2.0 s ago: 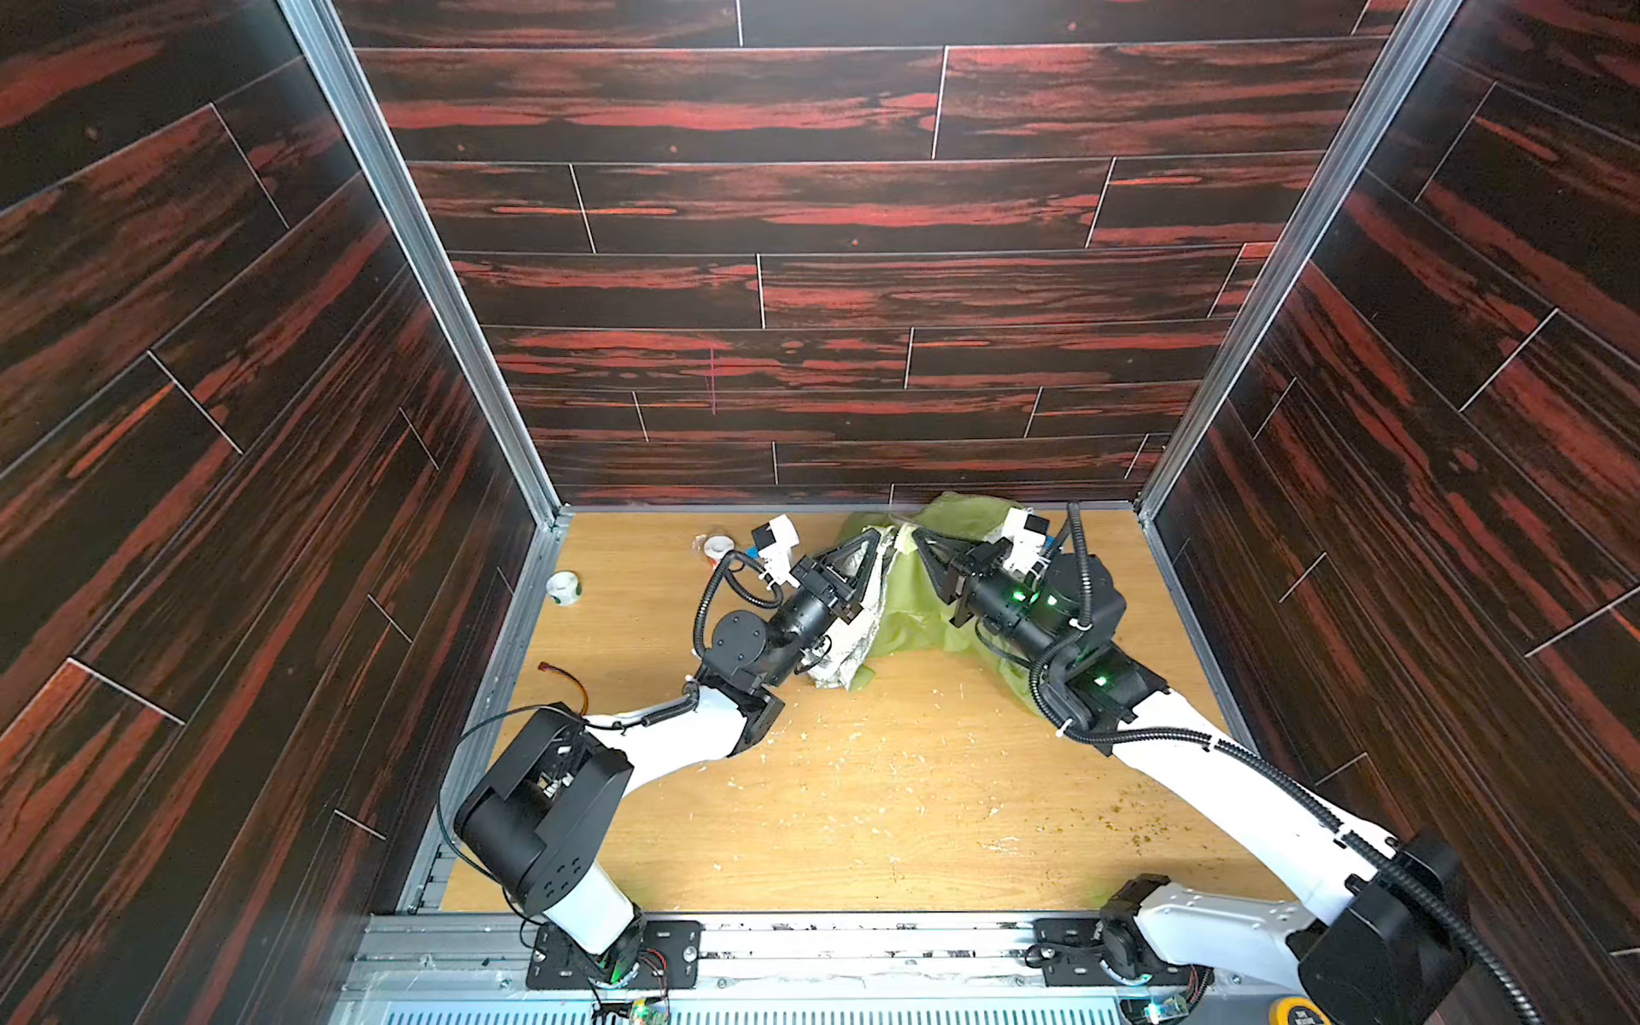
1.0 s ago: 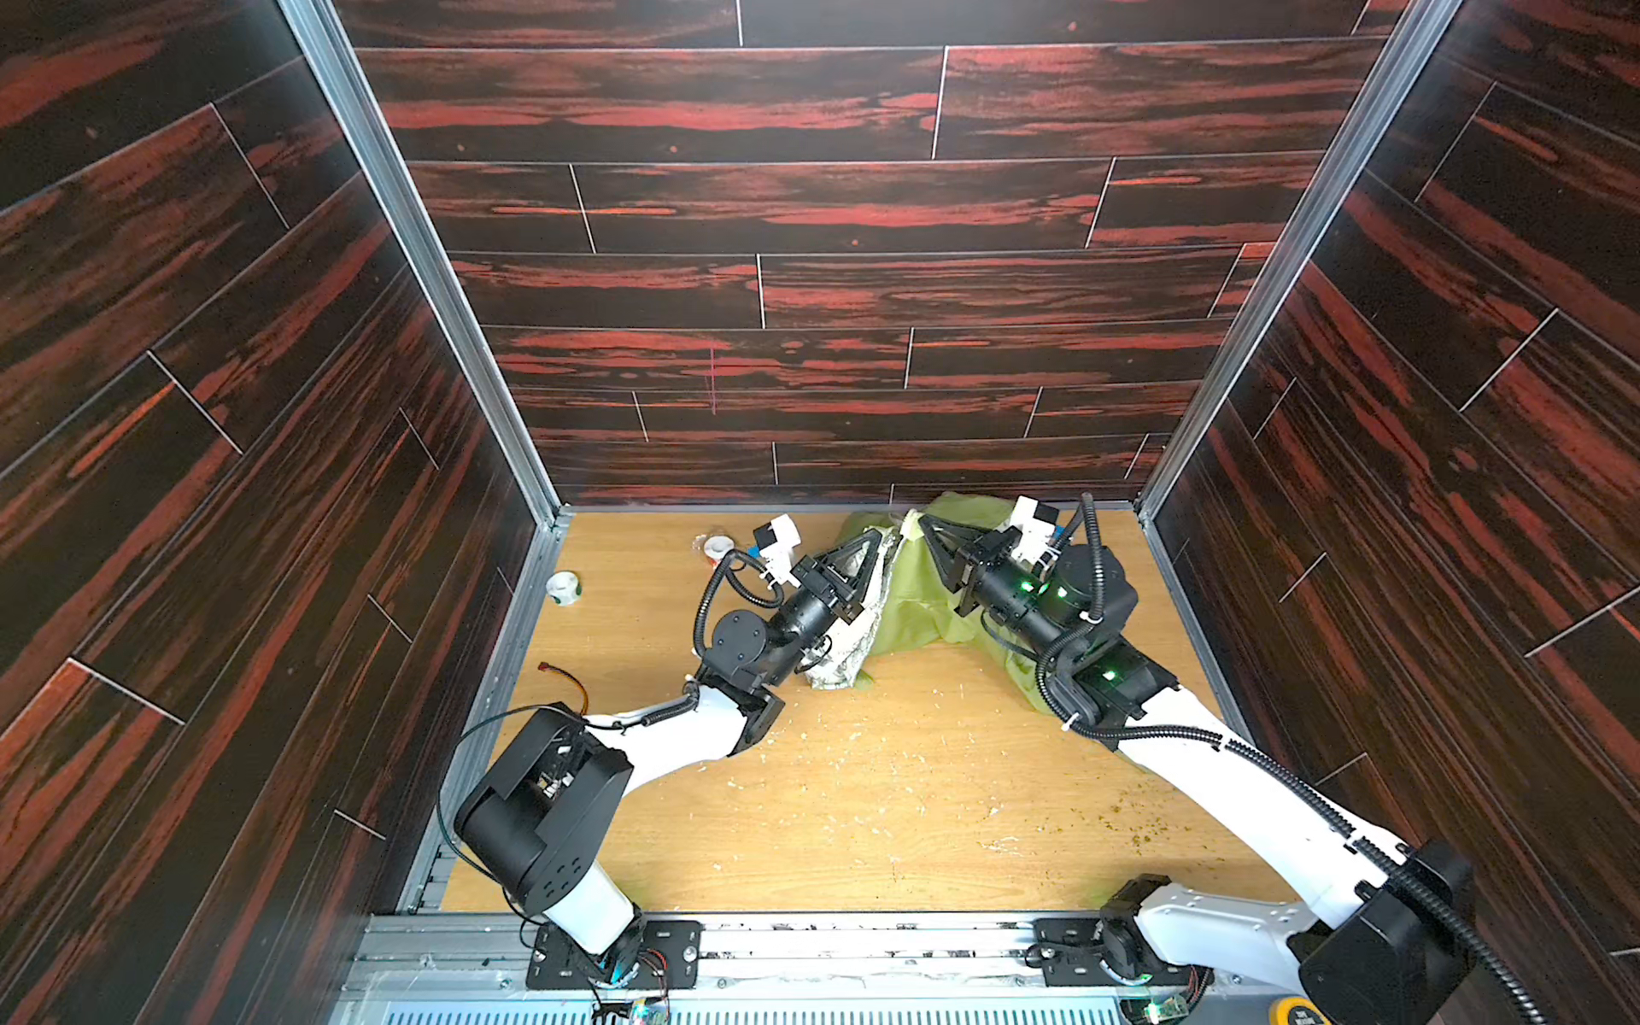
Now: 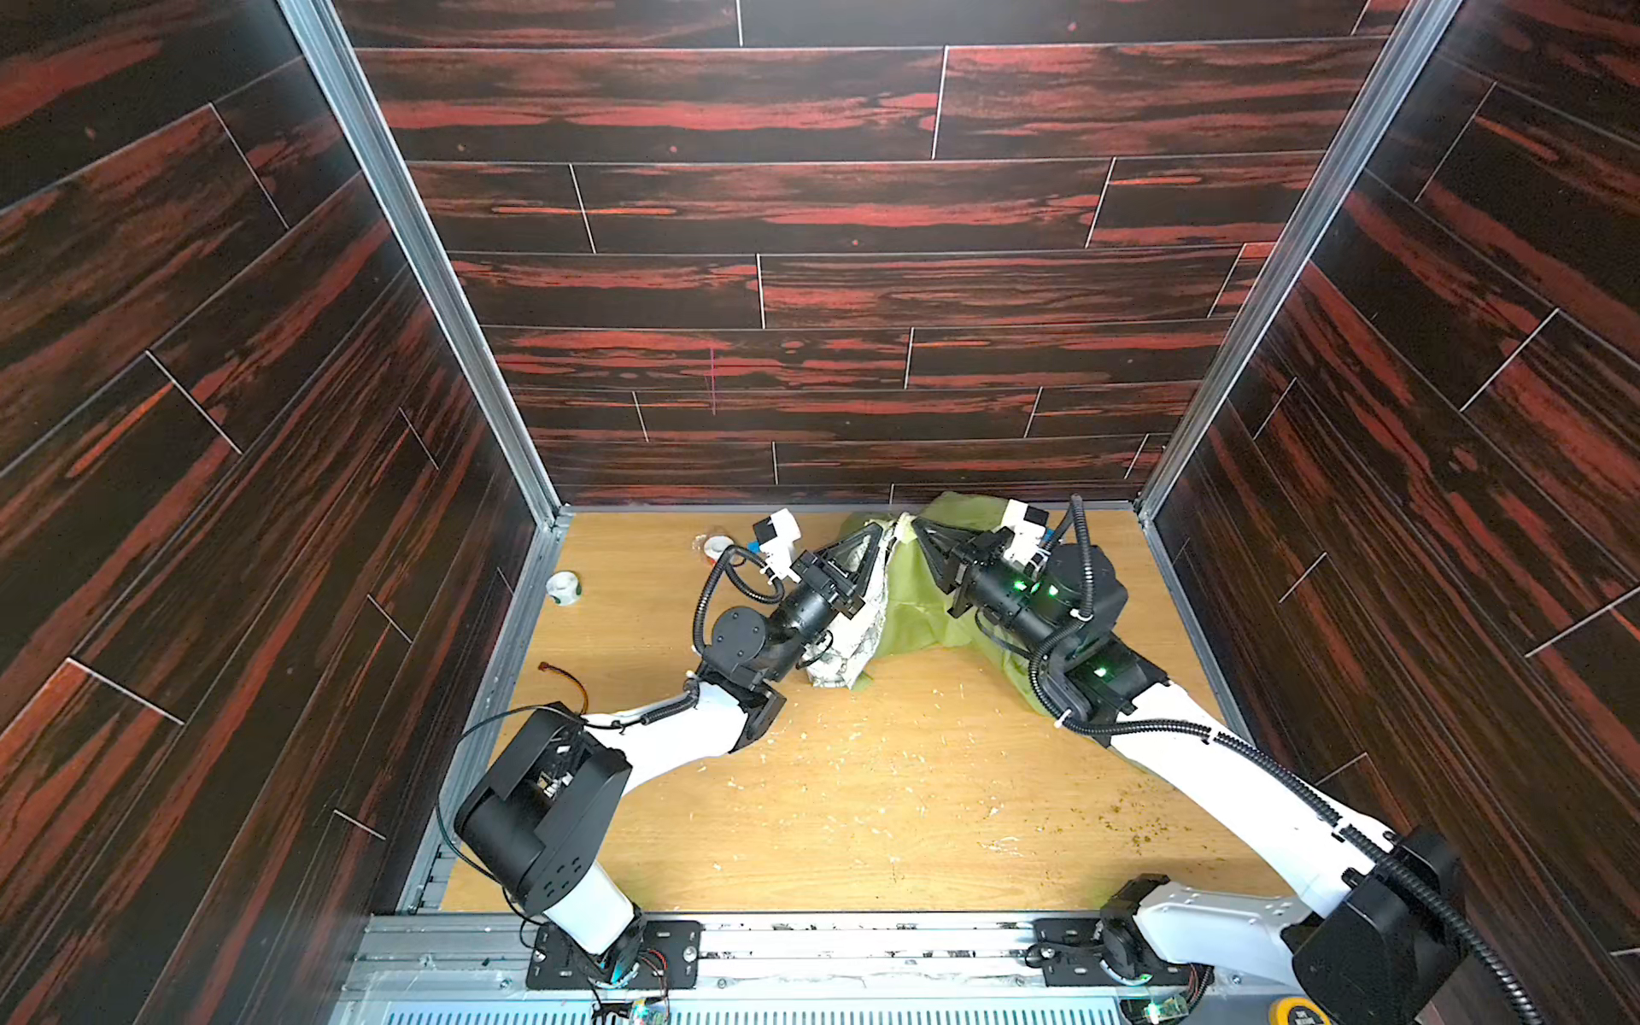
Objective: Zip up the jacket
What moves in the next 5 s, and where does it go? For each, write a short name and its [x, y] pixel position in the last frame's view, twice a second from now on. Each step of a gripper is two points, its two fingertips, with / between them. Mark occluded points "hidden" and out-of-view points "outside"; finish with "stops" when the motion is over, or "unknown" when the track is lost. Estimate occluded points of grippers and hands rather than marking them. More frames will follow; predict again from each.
robot's right gripper: [914, 523]/[914, 524] [909, 526]/[909, 526] [906, 537]/[906, 538] [914, 538]/[914, 539] [912, 544]/[912, 545] [909, 551]/[909, 552] [909, 546]/[909, 547] [902, 553]/[902, 554] stops

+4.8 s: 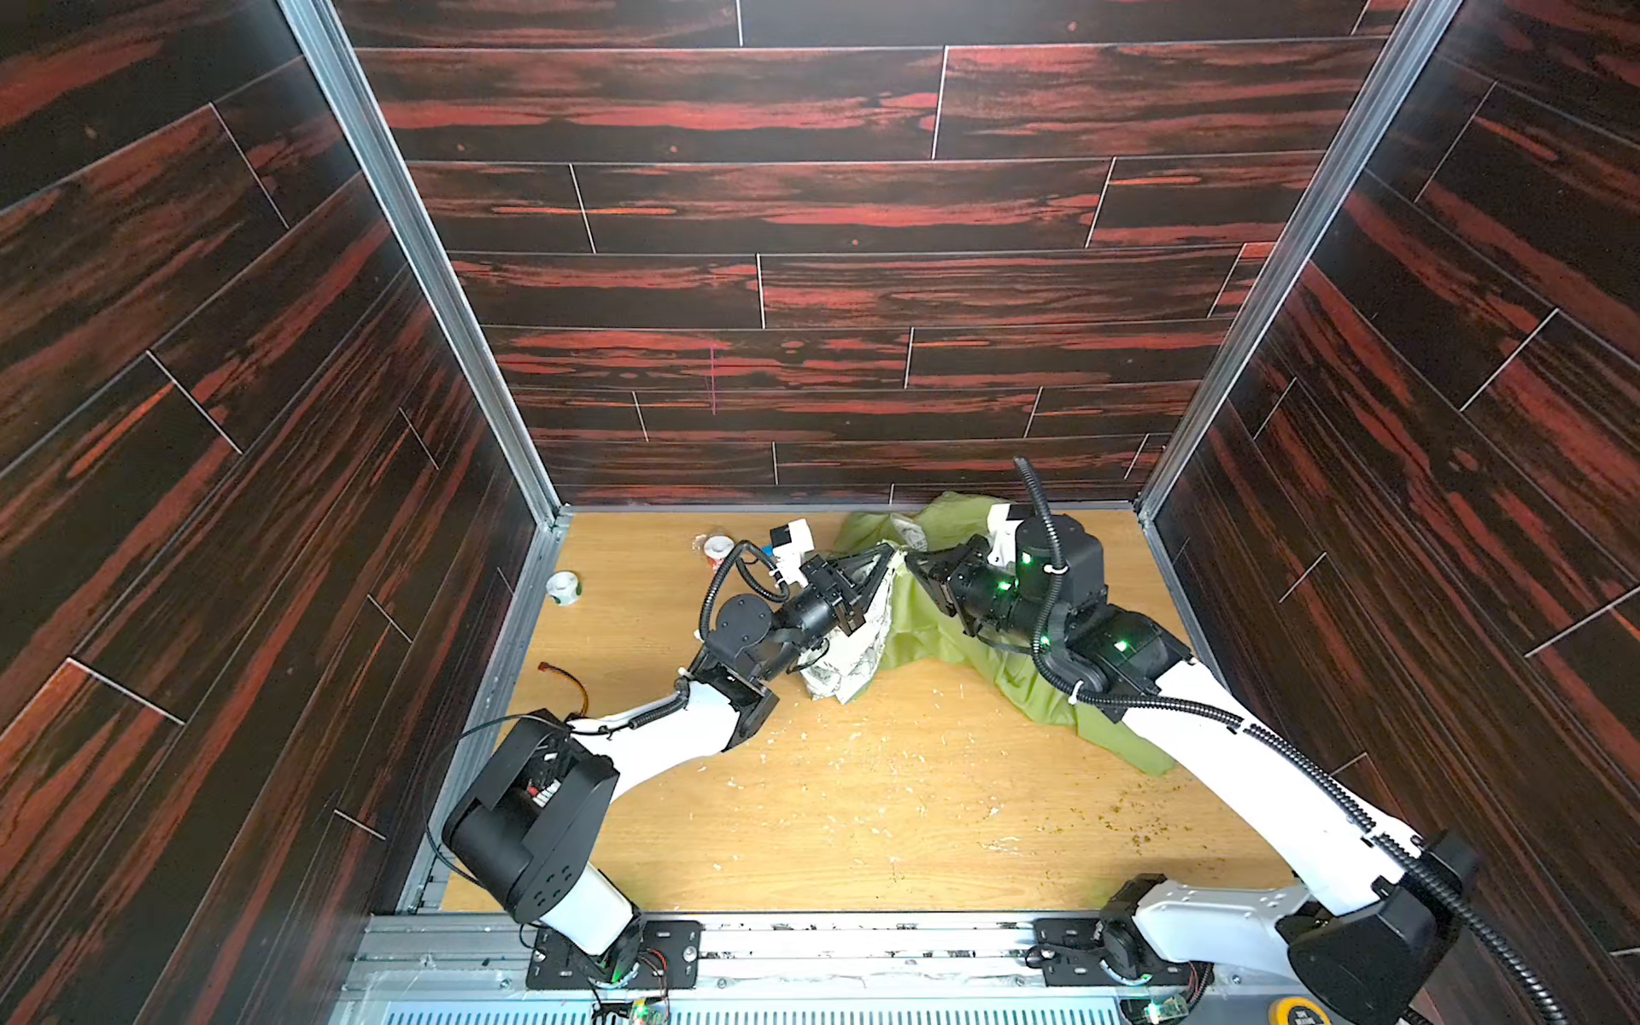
robot's right gripper: [906, 560]/[906, 561] [899, 559]/[899, 560] [893, 568]/[893, 569] [889, 567]/[890, 568] [892, 571]/[893, 574] [895, 586]/[902, 603] [907, 575]/[923, 631] [907, 576]/[909, 606] [899, 570]/[898, 596] [894, 571]/[893, 583] [895, 575]/[895, 576]

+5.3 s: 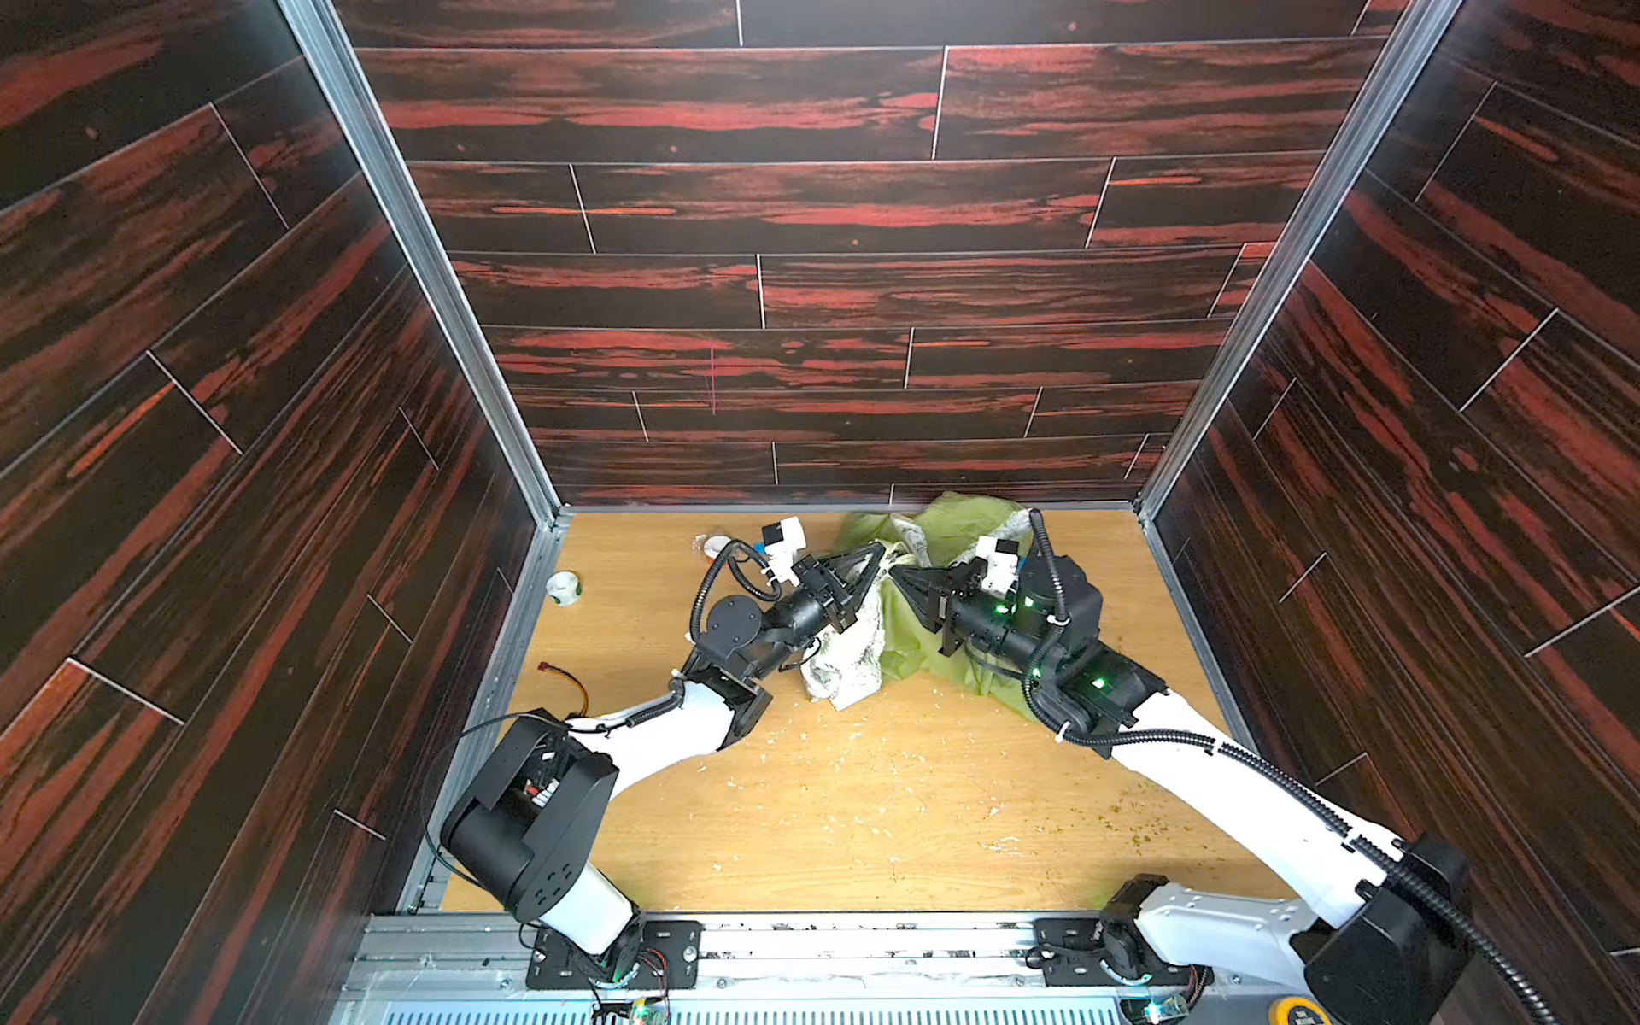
robot's right gripper: [890, 573]/[890, 573] [881, 565]/[881, 566] [868, 564]/[868, 565] [863, 561]/[863, 561] [862, 567]/[863, 568] [860, 611]/[869, 633] [931, 626]/[934, 648] [926, 600]/[924, 620] [913, 595]/[912, 612] [902, 588]/[901, 599] [898, 586]/[898, 587]

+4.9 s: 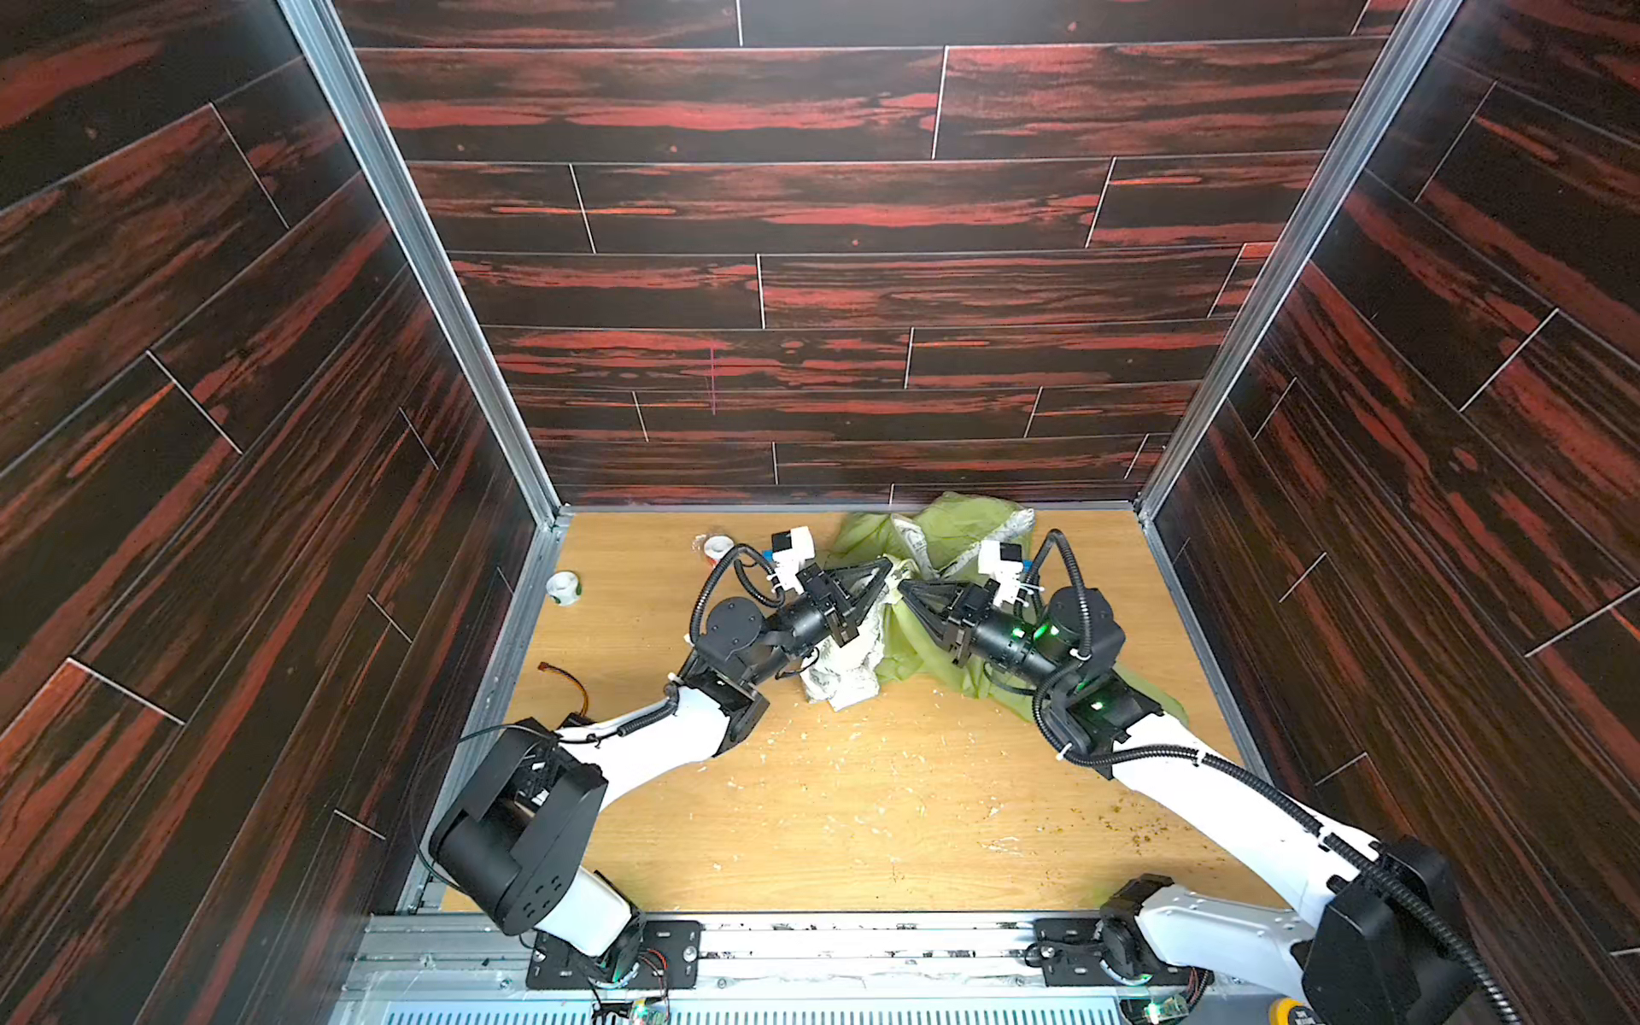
robot's left gripper: [891, 566]/[891, 564] [891, 569]/[890, 558] [866, 588]/[867, 575] [864, 595]/[870, 573] [877, 591]/[882, 568] [874, 599]/[881, 577] [878, 600]/[885, 579] [885, 598]/[892, 580] [889, 597]/[894, 582] stops

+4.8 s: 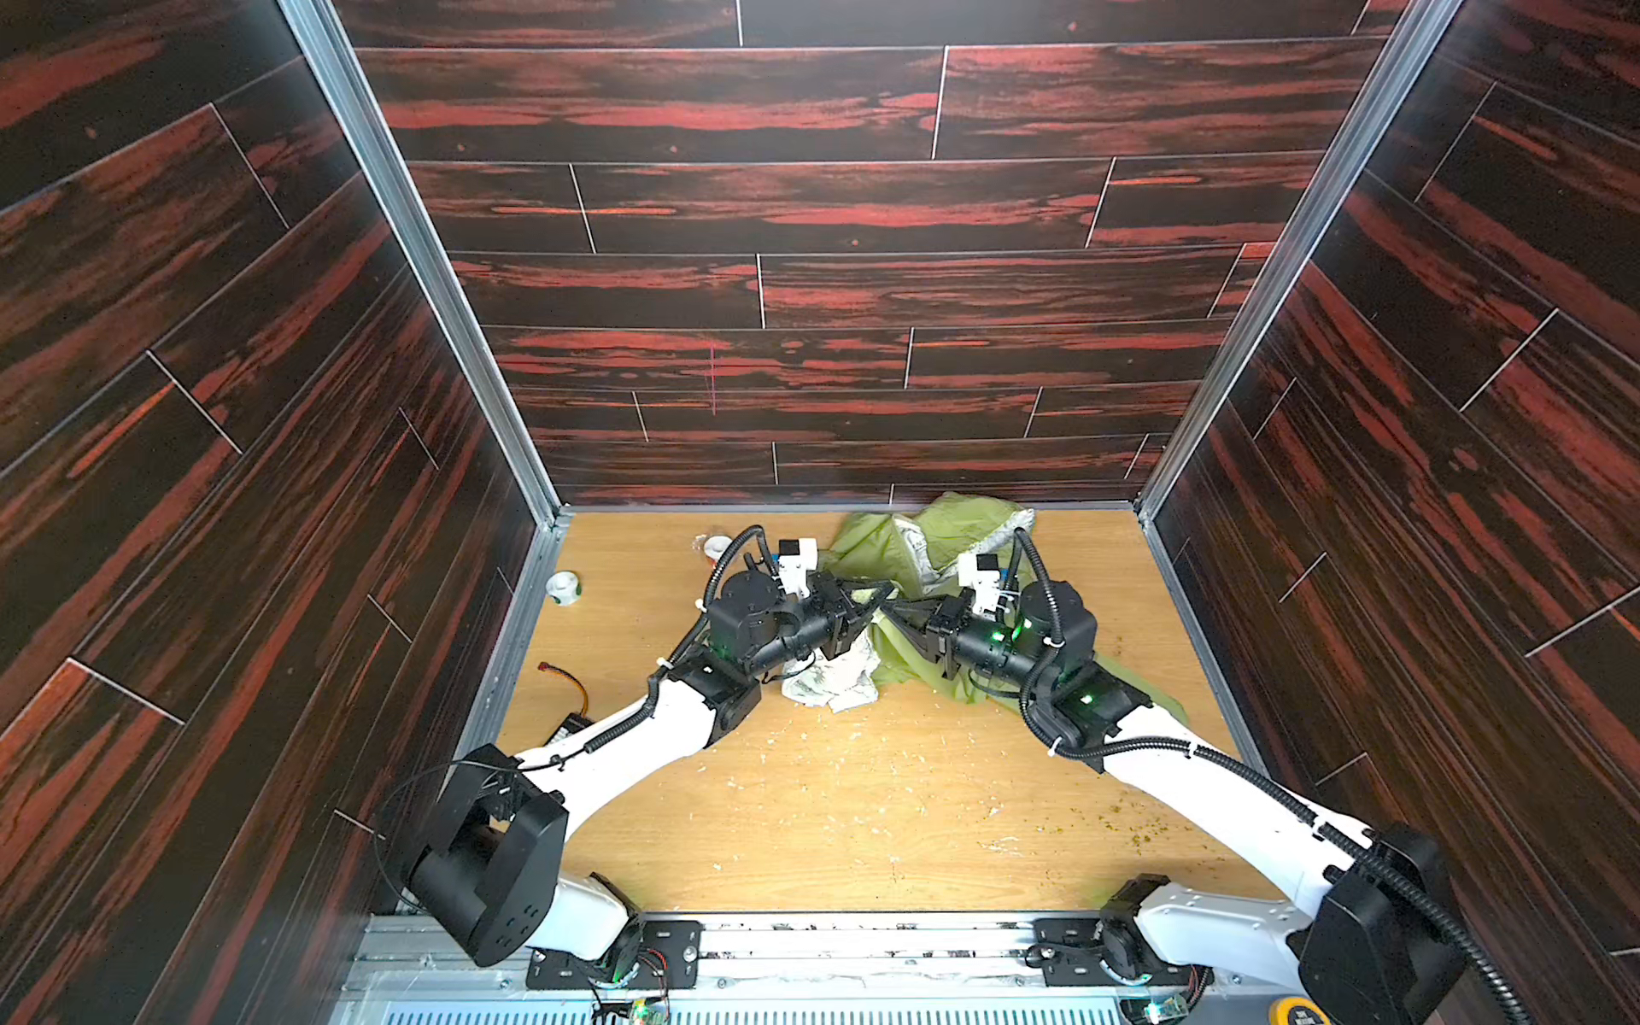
robot's left gripper: [892, 590]/[893, 587] [900, 593]/[901, 591] [903, 612]/[904, 611] [902, 625]/[903, 623] stops
robot's right gripper: [882, 607]/[882, 609] [921, 595]/[926, 618] [929, 587]/[935, 606] [905, 591]/[909, 609] [899, 603]/[900, 618] [898, 607]/[898, 610] [897, 609]/[897, 610] [897, 615]/[897, 616] [898, 615]/[898, 616] [904, 615]/[904, 626] [905, 619]/[906, 630]

